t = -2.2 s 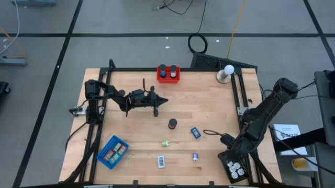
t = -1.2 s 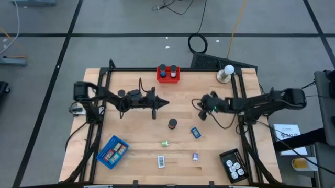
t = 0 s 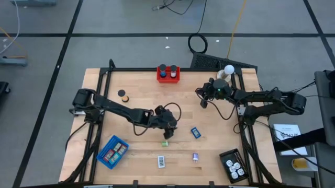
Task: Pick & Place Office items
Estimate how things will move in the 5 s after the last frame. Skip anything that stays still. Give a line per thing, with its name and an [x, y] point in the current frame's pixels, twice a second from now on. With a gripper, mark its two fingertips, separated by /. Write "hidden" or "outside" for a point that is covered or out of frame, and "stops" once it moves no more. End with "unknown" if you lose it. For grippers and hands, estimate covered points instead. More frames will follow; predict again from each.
robot's left gripper: [173, 115]/[177, 127] [173, 118]/[177, 124] [173, 98]/[176, 103] [165, 67]/[169, 71] [166, 70]/[170, 73] [166, 71]/[170, 75] [166, 71]/[171, 76] [165, 69]/[171, 75] [167, 73]/[169, 75] [166, 88]/[166, 88] [160, 89]/[160, 90]

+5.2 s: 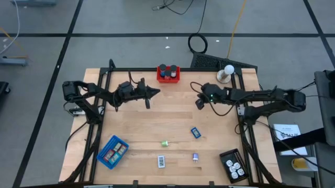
blue eraser: [196, 133] [196, 133] [196, 133] [196, 133] hidden hidden hidden hidden [164, 121] stops
robot's left gripper: [160, 90]/[160, 91] [160, 90]/[161, 91] [160, 91]/[161, 91] [160, 91]/[161, 91] [160, 91]/[161, 91] [161, 91]/[161, 91] [161, 91]/[161, 91] [161, 91]/[161, 91] [161, 91]/[161, 91] [166, 95]/[166, 95] [165, 109]/[166, 111]
robot's right gripper: [197, 95]/[197, 95] [200, 101]/[200, 101] [197, 120]/[199, 119] [193, 133]/[199, 130] [194, 138]/[200, 134] [195, 137]/[198, 135] [179, 120]/[181, 117] [169, 120]/[168, 115] [169, 121]/[168, 114] [182, 101]/[182, 100] [198, 89]/[199, 89]

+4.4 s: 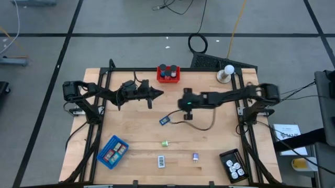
robot's left gripper: [164, 92]/[164, 92] [167, 106]/[167, 107] [162, 113]/[167, 118] [163, 116]/[168, 122] [163, 118]/[166, 121] [150, 115]/[153, 118] [131, 123]/[134, 128] [122, 135]/[125, 139] [115, 143]/[118, 146] stops
robot's right gripper: [178, 107]/[178, 104] [195, 91]/[196, 90] [199, 89]/[199, 89] stops

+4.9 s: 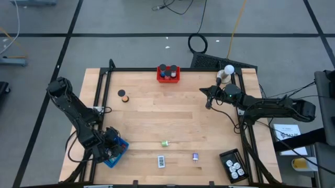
green and white charger plug: [165, 144] [165, 144] [165, 144] [165, 144] [165, 144] [165, 144] [165, 144] [165, 144] [165, 144] [165, 140] [167, 130]
robot's left gripper: [116, 143]/[119, 146] [114, 141]/[119, 146] [125, 126]/[126, 127] [138, 114]/[138, 114] [138, 106]/[139, 106] [156, 119]/[157, 122] [161, 134]/[162, 143] [166, 137]/[167, 147] [165, 138]/[166, 145] [164, 137]/[164, 141] [166, 129]/[167, 133]

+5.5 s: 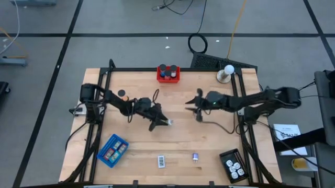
robot's left gripper: [169, 121]/[168, 125] [169, 120]/[168, 123] [170, 122]/[169, 125] [171, 120]/[169, 124] [170, 109]/[170, 115] [170, 103]/[170, 103] [171, 107]/[171, 107] stops
robot's right gripper: [185, 107]/[185, 103] [175, 124]/[173, 116] [170, 128]/[167, 121] [169, 126]/[168, 121] [190, 123]/[190, 119] [211, 130]/[214, 127] [213, 132]/[218, 129] [214, 132]/[222, 128] [213, 133]/[217, 127] [213, 134]/[216, 129] [214, 135]/[216, 131]

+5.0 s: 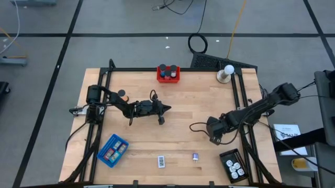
robot's left gripper: [171, 107]/[172, 107] [171, 107]/[171, 108] [171, 107]/[171, 108] [171, 107]/[172, 107] [171, 107]/[172, 107] [171, 107]/[172, 107] [171, 107]/[172, 107] [171, 107]/[172, 107] [166, 99]/[167, 99] [132, 93]/[134, 94] [117, 91]/[127, 95]
robot's right gripper: [214, 135]/[216, 131] [218, 146]/[221, 143] [235, 158]/[239, 156] [232, 158]/[236, 156] [231, 158]/[235, 155] [232, 160]/[237, 157] [234, 162]/[239, 159] [220, 135]/[221, 134] [196, 108]/[196, 107] [195, 97]/[195, 97] [195, 98]/[195, 98]

